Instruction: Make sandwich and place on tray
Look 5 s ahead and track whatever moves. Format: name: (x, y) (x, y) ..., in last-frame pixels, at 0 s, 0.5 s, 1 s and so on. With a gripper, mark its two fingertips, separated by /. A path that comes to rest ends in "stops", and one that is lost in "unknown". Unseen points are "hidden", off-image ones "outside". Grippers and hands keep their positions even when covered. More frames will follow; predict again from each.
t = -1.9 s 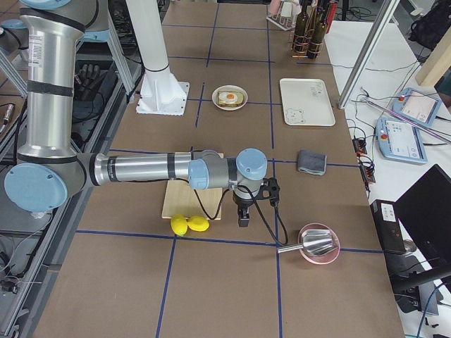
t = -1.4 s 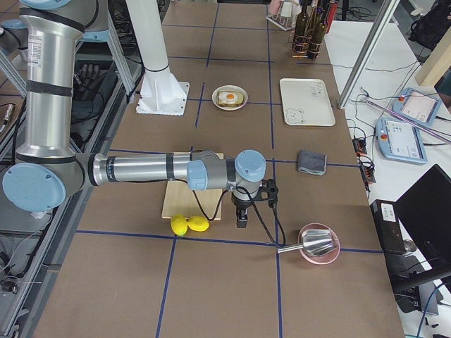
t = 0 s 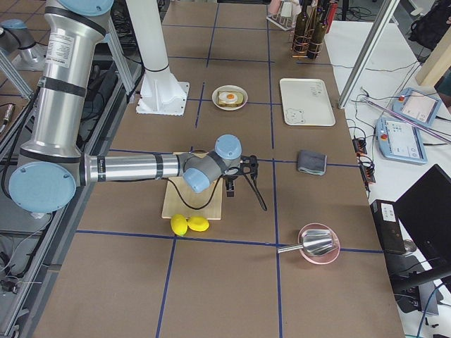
plain bread slice: hidden hidden (209, 177) (209, 177) (209, 177) (209, 177) (214, 164) (221, 146) (227, 128) (229, 115) (231, 101)
robot's right gripper: (231, 173)/(231, 193) (216, 169)/(215, 188) (207, 170)/(205, 186) (205, 175)/(204, 184) (203, 176)/(202, 185) (202, 180)/(201, 182) (202, 176)/(202, 177) (205, 158)/(205, 159) (222, 124)/(222, 125) (226, 100)/(226, 101) (228, 95)/(228, 95)

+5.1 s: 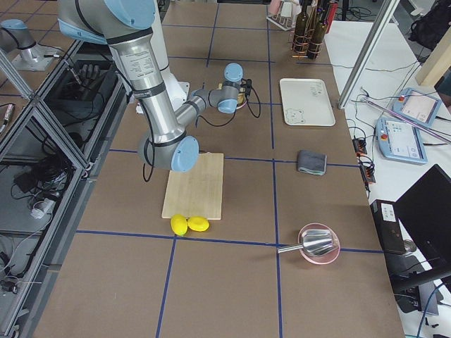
plain bread slice: (232, 97) (231, 96) (231, 94) (230, 94) (230, 94) (230, 94) (230, 94) (231, 94) (231, 94) (245, 91) (267, 89)
round white plate: (230, 98) (230, 98) (230, 98) (230, 98) (230, 98) (230, 98) (230, 98) (230, 98) (230, 98) (244, 96) (265, 94)
bread slice with fried egg: (230, 99) (230, 99) (230, 99) (230, 99) (230, 99) (230, 99) (230, 99) (230, 99) (230, 99) (244, 97) (266, 95)
robot's left gripper: outside outside outside (246, 12)/(244, 13) (242, 38)/(244, 38) (233, 65)/(235, 68) (229, 78)/(231, 83) (225, 85)/(226, 88) (225, 87)/(225, 87) (234, 83)/(234, 83) (257, 85)/(257, 85)
robot's right gripper: (228, 95)/(228, 96) (229, 98)/(229, 99) (231, 93)/(230, 101) (246, 91)/(243, 108) (258, 116)/(254, 134) (259, 138)/(255, 156) (258, 143)/(255, 162) (258, 144)/(254, 162) (257, 144)/(254, 162) (257, 144)/(254, 163) (255, 146)/(251, 165)

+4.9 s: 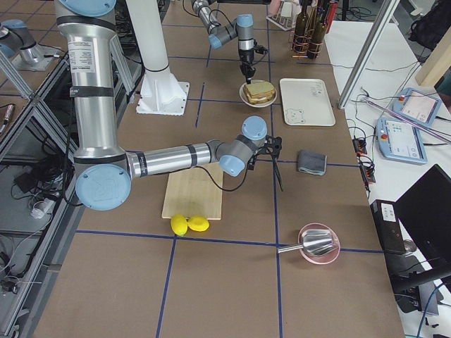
plain bread slice: (260, 89) (284, 91) (301, 92) stops
round white plate: (258, 94) (282, 96) (300, 97) stops
bread slice with fried egg: (259, 94) (283, 96) (300, 98) stops
robot's left gripper: (248, 83)/(249, 83) (274, 88)/(274, 88) (285, 91)/(286, 91) (287, 90)/(288, 90) (277, 74)/(285, 76) (259, 49)/(261, 53) (256, 24)/(253, 30) outside/(248, 6) outside outside outside
robot's right gripper: (256, 146)/(252, 165) (252, 146)/(248, 165) (252, 146)/(248, 164) (252, 144)/(248, 162) (255, 145)/(251, 164) (254, 163)/(253, 183) (251, 190)/(256, 211) (236, 196)/(242, 219) (230, 199)/(235, 222) (225, 201)/(230, 224) (224, 201)/(229, 224)

